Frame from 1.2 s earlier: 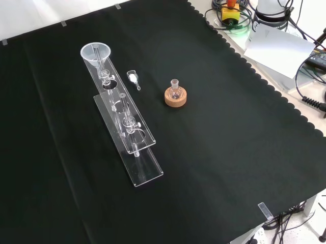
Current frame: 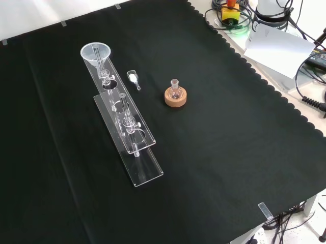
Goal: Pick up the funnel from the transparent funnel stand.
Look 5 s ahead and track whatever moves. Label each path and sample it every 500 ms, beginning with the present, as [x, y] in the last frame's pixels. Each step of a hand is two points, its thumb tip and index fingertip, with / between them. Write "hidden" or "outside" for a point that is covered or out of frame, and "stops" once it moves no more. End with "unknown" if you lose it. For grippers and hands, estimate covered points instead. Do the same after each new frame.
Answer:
five-fingered robot hand: outside outside [115, 11]/[81, 5] [116, 28]/[79, 22] [116, 46]/[75, 41] [115, 52]/[72, 48] [116, 55]/[73, 53] [117, 56]/[73, 55] [117, 57]/[72, 56] [116, 59]/[71, 58] [114, 55]/[69, 53]

